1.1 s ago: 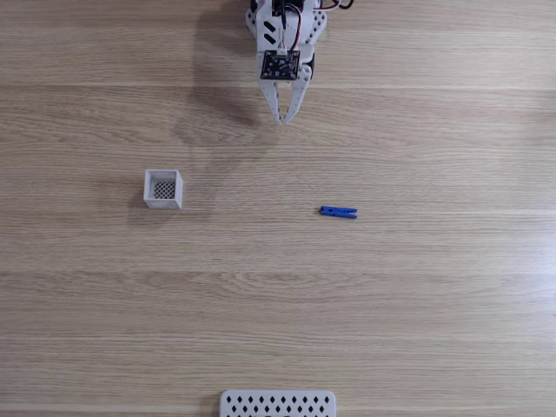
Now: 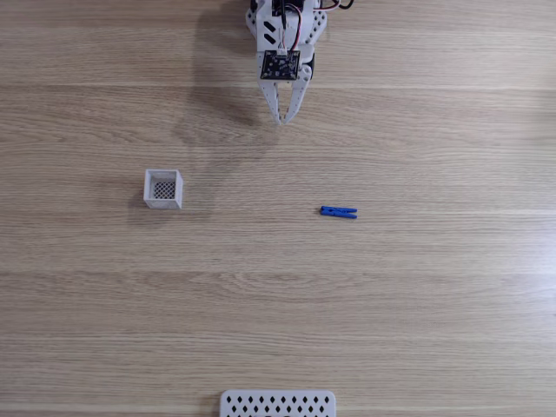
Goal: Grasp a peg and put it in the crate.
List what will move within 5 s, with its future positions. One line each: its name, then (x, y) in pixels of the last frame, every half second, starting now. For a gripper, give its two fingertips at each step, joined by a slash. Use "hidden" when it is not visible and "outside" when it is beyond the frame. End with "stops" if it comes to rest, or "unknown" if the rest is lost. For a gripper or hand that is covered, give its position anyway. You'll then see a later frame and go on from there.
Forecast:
gripper: (283, 117)/(283, 117) (283, 117)/(283, 117) (282, 115)/(282, 115) (282, 115)/(283, 115) (300, 133)/(300, 132) (335, 187)/(335, 187) (350, 196)/(350, 195) (335, 209)/(335, 208) (342, 227)/(344, 219) (337, 213)/(341, 193) (336, 210)/(340, 192)

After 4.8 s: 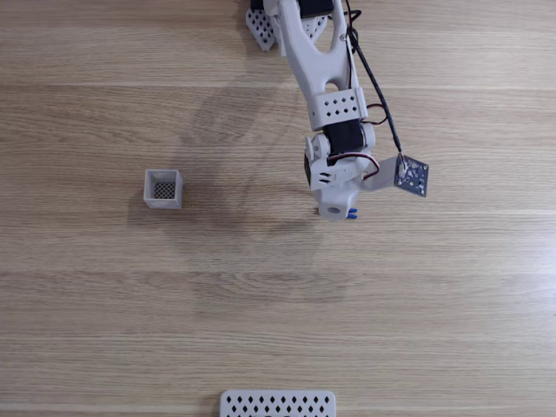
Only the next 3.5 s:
blue clothes peg: (339, 212) (339, 212) (300, 227) (251, 247) (217, 226) (194, 179) (169, 168) (152, 175)
gripper: (336, 212)/(340, 194) (342, 210)/(344, 194) (341, 238)/(342, 235) (290, 264)/(294, 264) (178, 195)/(183, 197) (196, 158)/(200, 160) (175, 164)/(179, 166) (161, 177)/(165, 179)

